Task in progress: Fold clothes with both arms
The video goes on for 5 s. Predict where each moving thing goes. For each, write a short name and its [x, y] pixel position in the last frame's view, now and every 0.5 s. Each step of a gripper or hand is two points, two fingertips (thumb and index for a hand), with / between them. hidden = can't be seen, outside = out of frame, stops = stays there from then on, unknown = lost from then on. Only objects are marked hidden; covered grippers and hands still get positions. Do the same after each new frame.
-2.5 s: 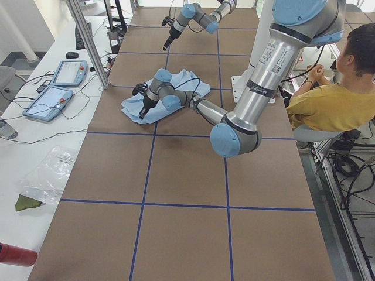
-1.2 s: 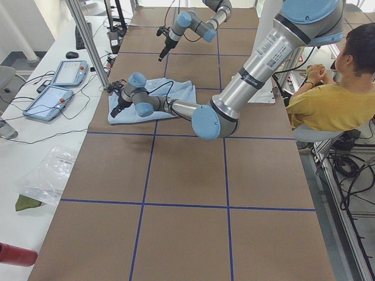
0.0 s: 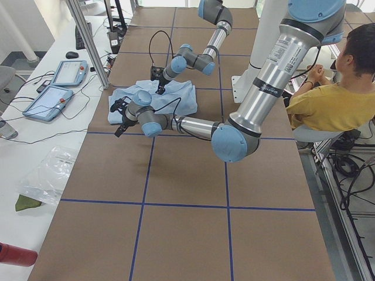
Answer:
seated person's hand: [323, 71]/[321, 66] [324, 71]/[322, 66] [325, 71]/[322, 66] [325, 71]/[322, 66] [324, 71]/[321, 66] [324, 71]/[321, 66] [324, 71]/[321, 66] [324, 71]/[321, 66] [327, 70]/[324, 65] [332, 68]/[330, 62] [337, 66]/[336, 60]
robot's left gripper: [118, 135]/[128, 126] [120, 143]/[129, 132] [120, 144]/[130, 133] [120, 141]/[130, 130] [124, 136]/[133, 125] [153, 127]/[158, 114] [179, 119]/[181, 107] [191, 112]/[191, 101] [193, 113]/[193, 105] [193, 112]/[193, 108] [193, 109]/[193, 109]
robot's right gripper: [157, 93]/[157, 80] [158, 95]/[156, 83] [154, 91]/[151, 79] [153, 76]/[149, 64] [158, 72]/[155, 62] [165, 68]/[166, 61] [167, 67]/[169, 61] [167, 67]/[170, 61] [167, 67]/[170, 61] [168, 67]/[170, 61] [171, 70]/[175, 65]

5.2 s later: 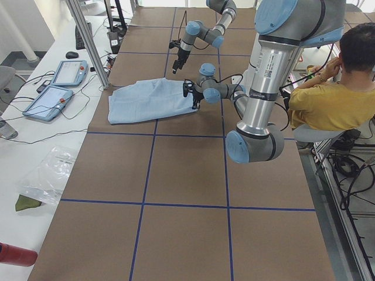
light blue shirt: [152, 101] [152, 101] [152, 101] [152, 101] [154, 101] [161, 97] [168, 93] [175, 91] [173, 93] [171, 95] [167, 97]
seated person's hand: [339, 66]/[339, 59] [339, 65]/[338, 58] [339, 65]/[338, 58] [339, 64]/[338, 57] [339, 64]/[338, 57] [339, 64]/[338, 58] [339, 65]/[338, 59] [338, 64]/[337, 58] [336, 62]/[334, 56] [333, 60]/[332, 54] [329, 65]/[327, 60]
robot's left gripper: [193, 109]/[193, 109] [193, 108]/[193, 108] [193, 108]/[193, 108] [193, 107]/[193, 107] [193, 107]/[193, 107] [196, 97]/[196, 96] [208, 85]/[208, 85] [220, 77]/[220, 77] [216, 77]/[216, 76] [194, 79]/[194, 79] [171, 89]/[171, 89]
robot's right gripper: [174, 74]/[180, 70] [184, 81]/[191, 78] [188, 87]/[196, 84] [188, 89]/[195, 86] [190, 88]/[191, 88] [192, 78]/[193, 78] [204, 67]/[204, 67] [210, 63]/[210, 63] [203, 62]/[203, 62] [185, 62]/[185, 62] [162, 73]/[162, 73]

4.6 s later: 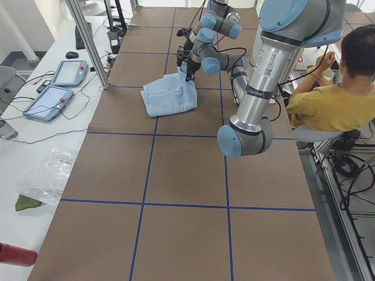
light blue shirt: [171, 95] [166, 97] [164, 97] [163, 97] stops
seated person's hand: [333, 60]/[332, 53] [327, 68]/[325, 63] [331, 68]/[330, 63] [335, 68]/[336, 61] [338, 69]/[339, 61] [332, 70]/[331, 64] [327, 72]/[324, 67] stops
robot's left gripper: [187, 81]/[187, 81] [164, 92]/[164, 92] [147, 104]/[147, 103] [145, 110]/[145, 110] [143, 114]/[146, 107] [147, 111]/[152, 101] [145, 106]/[153, 96] [132, 128]/[146, 118] [143, 164]/[156, 150] [155, 193]/[165, 175] [169, 208]/[177, 188]
robot's right gripper: [178, 65]/[178, 65] [158, 76]/[158, 76] [151, 80]/[151, 80] [150, 83]/[150, 83] [145, 83]/[150, 80] [144, 79]/[152, 73] [145, 70]/[151, 62] [149, 42]/[152, 34] [168, 17]/[167, 10] [186, 3]/outside [194, 3]/outside

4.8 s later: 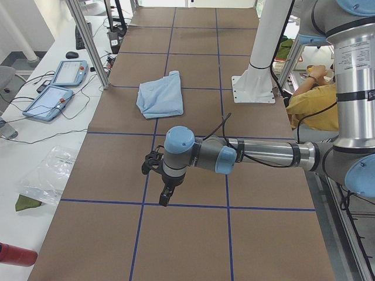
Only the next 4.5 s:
robot's left gripper: [165, 204]/[175, 185] [175, 210]/[181, 189] [182, 197]/[184, 176] [180, 193]/[183, 172] [179, 192]/[183, 171] [179, 190]/[183, 169] [180, 193]/[184, 171] [182, 198]/[185, 176] [183, 203]/[185, 181] [180, 207]/[183, 186]

